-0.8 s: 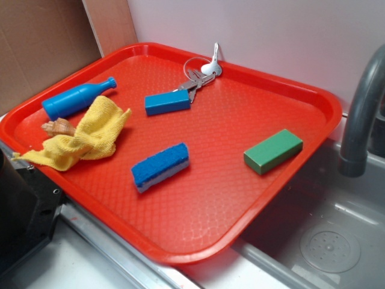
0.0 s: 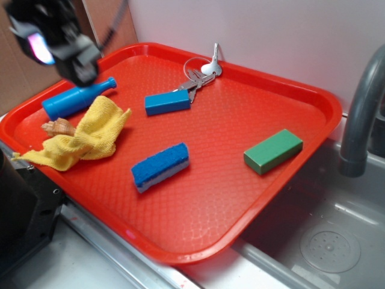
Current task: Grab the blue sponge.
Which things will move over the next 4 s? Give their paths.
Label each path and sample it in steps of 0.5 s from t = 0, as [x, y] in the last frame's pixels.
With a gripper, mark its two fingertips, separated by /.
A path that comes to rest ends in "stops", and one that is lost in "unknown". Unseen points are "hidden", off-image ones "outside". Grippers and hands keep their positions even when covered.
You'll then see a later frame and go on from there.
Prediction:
blue sponge: [160, 167] [160, 167] [160, 167] [153, 155] [118, 63] [108, 43] [97, 24] [89, 12] [91, 29]
robot's right gripper: [68, 79]/[97, 96] [159, 134]/[185, 163] [158, 157]/[175, 190] [148, 166]/[159, 187] [110, 69]/[124, 86] outside/[108, 1] outside [94, 26]/[125, 27] [97, 47]/[127, 48]

